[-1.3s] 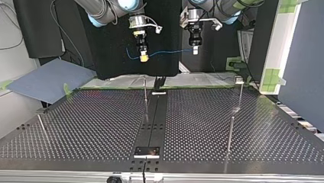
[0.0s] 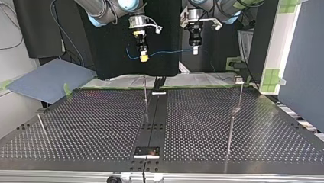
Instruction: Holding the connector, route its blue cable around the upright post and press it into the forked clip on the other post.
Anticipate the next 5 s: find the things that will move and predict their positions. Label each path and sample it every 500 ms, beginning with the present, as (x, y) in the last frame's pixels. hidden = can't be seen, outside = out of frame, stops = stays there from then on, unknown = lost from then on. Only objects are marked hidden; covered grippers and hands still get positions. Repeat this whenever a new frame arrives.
blue cable with connector: (179, 51) (179, 51) (179, 51) (179, 51) (179, 51) (179, 51) (179, 51) (179, 50) (180, 49) (180, 50) (182, 58)
robot's left gripper: (195, 53) (195, 53) (195, 53) (195, 53) (195, 53) (195, 53) (195, 53) (195, 53) (197, 50) (197, 51) (202, 57)
robot's right gripper: (145, 58) (145, 58) (145, 58) (145, 58) (145, 58) (145, 58) (145, 56) (145, 55) (145, 55) (146, 55) (149, 66)

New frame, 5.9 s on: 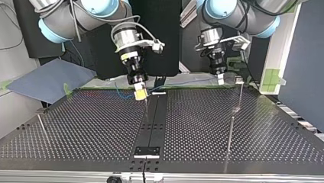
blue cable with connector: (188, 82) (199, 91) (205, 100) (204, 108) (206, 112) (205, 113) (203, 112) (201, 110) (199, 108) (198, 105) (195, 103)
robot's left gripper: (220, 83) (246, 101) (261, 116) (260, 135) (268, 149) (262, 146) (251, 142) (242, 136) (238, 134) (238, 132) (237, 132)
robot's right gripper: (143, 95) (147, 96) (151, 105) (154, 115) (156, 120) (157, 118) (154, 118) (148, 117) (150, 106) (150, 98) (143, 90)

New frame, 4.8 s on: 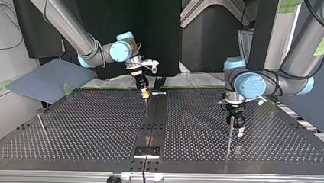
blue cable with connector: (196, 104) (193, 101) (190, 99) (189, 96) (188, 95) (189, 96) stops
robot's right gripper: (147, 93) (137, 86) (131, 70) (129, 57) (129, 54) (127, 61) (128, 66) (128, 64) (126, 67) stops

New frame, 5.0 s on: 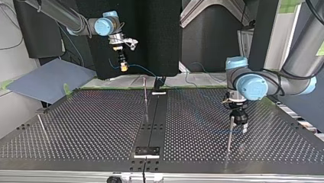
robot's left gripper: (240, 128) (239, 128) (233, 132) (235, 128) (237, 127) (241, 129) (239, 126) (233, 118) (222, 107) (217, 98) (229, 89)

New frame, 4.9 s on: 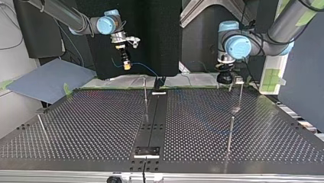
robot's left gripper: (225, 88) (244, 100) (274, 113) (288, 127) (277, 137) (260, 124) (253, 111) (256, 108) (255, 108) (248, 112) (226, 125)

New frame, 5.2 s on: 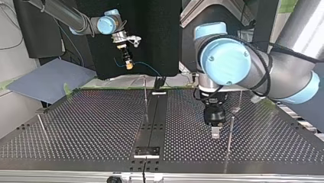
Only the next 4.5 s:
robot's left gripper: (216, 131) (193, 120) (206, 118) (205, 119) (209, 124) (200, 114) (190, 104) (178, 93) (176, 89) (171, 82)

